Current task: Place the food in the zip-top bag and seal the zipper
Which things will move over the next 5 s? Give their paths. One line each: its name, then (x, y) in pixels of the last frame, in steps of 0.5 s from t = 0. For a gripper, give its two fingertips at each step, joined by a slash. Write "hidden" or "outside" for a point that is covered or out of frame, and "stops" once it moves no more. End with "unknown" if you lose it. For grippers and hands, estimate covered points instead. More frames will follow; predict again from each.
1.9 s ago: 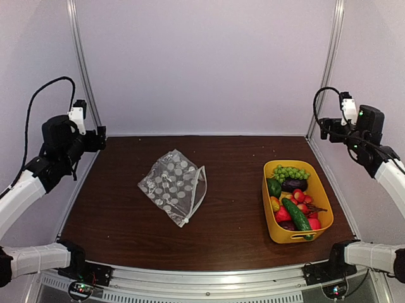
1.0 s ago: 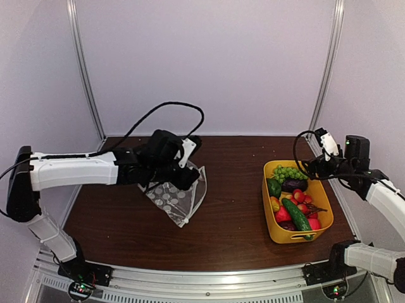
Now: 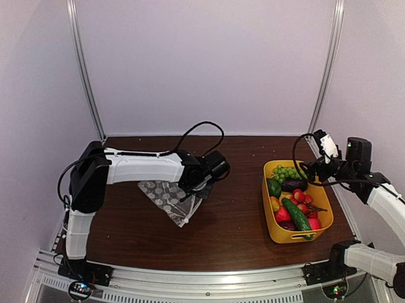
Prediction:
clear polka-dot zip-top bag: (173, 186) (177, 181) (200, 173) (204, 174) (204, 174) (204, 175) (205, 178) (208, 178) (209, 170) (219, 158) (230, 155)
robot's left gripper: (193, 186)/(198, 188) (190, 179)/(190, 179) (196, 171)/(196, 171) (202, 174)/(202, 174) (206, 169)/(206, 169) (210, 165)/(210, 165) (168, 166)/(187, 168) (168, 161)/(176, 160) (156, 150)/(164, 148) (198, 140)/(216, 142) (224, 152)/(242, 156)
robot's right gripper: (299, 164)/(319, 152) (282, 145)/(298, 136) (231, 152)/(242, 139) (222, 160)/(237, 148) (222, 157)/(243, 149) (224, 155)/(232, 151) (223, 150)/(223, 150) (218, 151)/(218, 151) (227, 142)/(227, 142) (234, 133)/(234, 133) (243, 133)/(243, 133)

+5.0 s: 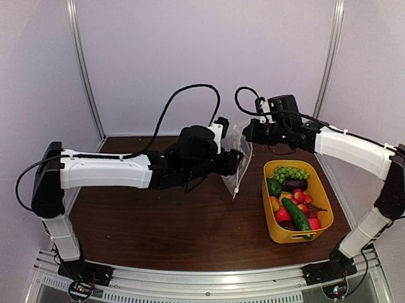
clear polka-dot zip-top bag: (230, 155) (232, 156) (226, 154) (206, 148) (183, 145) (203, 170) (204, 172) (203, 170) (213, 163) (224, 157) (228, 159)
green cucumber: (298, 218) (298, 218) (298, 218) (298, 218) (298, 218) (298, 218) (298, 218) (299, 216) (286, 178) (259, 119) (241, 110)
robot's left gripper: (224, 152)/(242, 156) (230, 152)/(242, 155) (222, 152)/(222, 152) (203, 143)/(203, 143) (179, 138)/(179, 138) (208, 171)/(208, 171) (205, 168)/(205, 168) (204, 167)/(204, 168) (211, 158)/(211, 158) (221, 150)/(221, 150) (223, 147)/(223, 147)
robot's right gripper: (243, 133)/(243, 133) (245, 133)/(245, 133) (248, 135)/(248, 135) (234, 141)/(242, 140) (275, 162)/(281, 156) (287, 195)/(293, 186) (289, 206)/(294, 199) (286, 211)/(289, 207) (279, 173)/(282, 169) (260, 101)/(263, 97) (241, 95)/(245, 90)

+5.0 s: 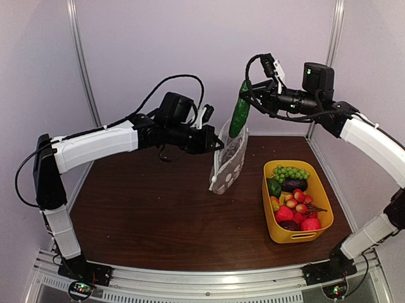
clear polka-dot zip-top bag: (228, 159) (228, 159) (225, 157) (212, 141) (213, 167) (213, 176) (211, 175) (211, 174) (211, 174) (211, 174) (218, 172)
green cucumber: (241, 109) (238, 125) (224, 160) (205, 154) (199, 172) (197, 179) (196, 179) (196, 178) (196, 178) (196, 178) (201, 177)
orange-yellow mango: (274, 204) (274, 204) (274, 204) (274, 204) (274, 204) (274, 204) (274, 204) (275, 204) (274, 200) (274, 182) (258, 158)
robot's left gripper: (223, 147)/(223, 147) (223, 146)/(223, 146) (221, 146)/(221, 146) (206, 123)/(206, 123) (219, 175)/(220, 175) (220, 168)/(220, 168) (217, 168)/(218, 168) (217, 169)/(217, 169) (217, 168)/(217, 169) (217, 169)/(217, 169) (221, 164)/(221, 164)
robot's right gripper: (241, 95)/(245, 90) (234, 113)/(238, 107) (231, 117)/(243, 104) (280, 126)/(289, 118) (294, 182)/(298, 173) (287, 208)/(288, 195) (275, 214)/(274, 197) (275, 212)/(274, 198) (275, 203)/(276, 196) (279, 187)/(279, 181) (272, 152)/(272, 146)

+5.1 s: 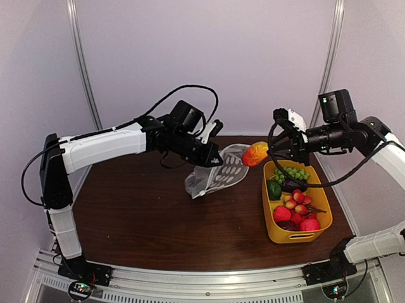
orange-yellow mango: (255, 154) (238, 172) (212, 180) (211, 180) (209, 177) (208, 177) (207, 177) (207, 177) (207, 179) (213, 177) (213, 177)
red round fruit: (282, 215) (282, 215) (282, 215) (282, 215) (282, 215) (280, 214) (279, 213) (280, 200) (264, 169) (234, 165) (229, 160)
robot's left gripper: (222, 164)/(222, 164) (222, 163)/(222, 163) (218, 159)/(219, 159) (213, 157)/(213, 158) (210, 156)/(210, 156) (209, 156)/(210, 156) (209, 155)/(209, 155) (209, 156)/(210, 156) (213, 158)/(214, 158) (217, 152)/(217, 152) (217, 152)/(217, 152)
robot's right gripper: (268, 152)/(268, 146) (252, 155)/(254, 144) (267, 152)/(271, 141) (291, 190)/(294, 180) (291, 215)/(291, 204) (286, 220)/(285, 208) (279, 217)/(280, 208) (284, 204)/(285, 194) (271, 175)/(270, 163) (239, 171)/(240, 161) (234, 156)/(240, 144)

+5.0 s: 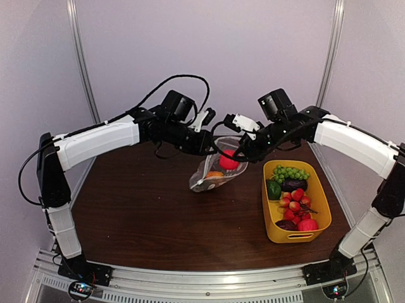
clear polka-dot zip-top bag: (219, 165) (217, 169) (216, 171) (215, 171) stops
green cucumber: (208, 179) (203, 182) stops
orange-yellow mango: (213, 177) (208, 184) (207, 185) (207, 185) (207, 184) (206, 184) (206, 184) (206, 184) (205, 184) stops
red round fruit: (229, 160) (203, 172) (204, 174) (204, 173) (203, 173) (203, 173) (202, 173) (202, 173) (203, 172) (203, 169) (203, 169)
green bell pepper: (273, 190) (273, 190) (273, 190) (273, 190) (274, 189) (274, 186) (276, 175) (262, 164) (230, 168) (212, 179) (210, 183)
bunch of green grapes: (290, 174) (290, 174) (290, 174) (290, 174) (290, 174) (290, 174) (287, 174) (277, 182) stops
robot's right gripper: (234, 156)/(240, 144) (257, 145)/(263, 132) (279, 178)/(284, 166) (275, 192)/(279, 182) (272, 194)/(276, 183) (272, 192)/(276, 183) (279, 180)/(283, 171) (266, 167)/(269, 156) (238, 171)/(240, 161) (236, 168)/(240, 153) (277, 168)/(283, 153)

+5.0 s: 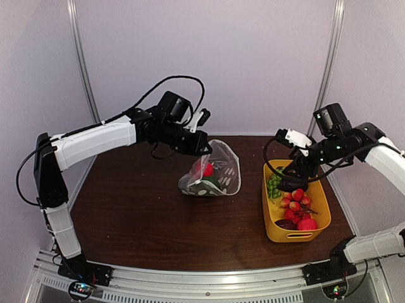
clear polka-dot zip-top bag: (212, 171) (217, 167) (216, 167) (215, 168) (215, 169) (215, 169) (217, 168) (218, 166) (219, 166) (219, 168) (218, 171)
green cucumber: (201, 183) (209, 181) (208, 181) (208, 182) (207, 182) (207, 182) (207, 181) (211, 181) (211, 181) (209, 183) (208, 184)
red round fruit: (203, 169) (211, 168) (210, 168) (210, 169) (209, 169) (209, 170) (209, 169) (214, 167) (214, 169) (212, 172) (210, 173)
green bell pepper: (210, 183) (216, 181) (216, 181) (215, 182) (214, 182) (214, 182) (214, 182) (220, 179) (219, 179) (217, 182) (216, 183)
bunch of red lychees: (296, 206) (296, 206) (296, 206) (294, 206) (294, 183) (293, 165) (263, 145) (233, 156) (231, 161) (230, 161) (226, 165)
robot's left gripper: (211, 152)/(211, 152) (210, 145)/(210, 145) (210, 146)/(210, 146) (210, 147)/(210, 147) (210, 147)/(210, 147) (210, 147)/(210, 147) (213, 146)/(213, 146) (214, 143)/(214, 143) (215, 144)/(215, 144) (215, 148)/(215, 148) (217, 148)/(217, 148)
robot's right gripper: (284, 172)/(290, 158) (316, 210)/(320, 193) (314, 216)/(317, 203) (313, 209)/(313, 208) (317, 178)/(317, 178) (319, 161)/(319, 160) (294, 137)/(294, 136) (265, 149)/(265, 148) (260, 153)/(260, 153) (254, 158)/(254, 158) (242, 155)/(242, 155)

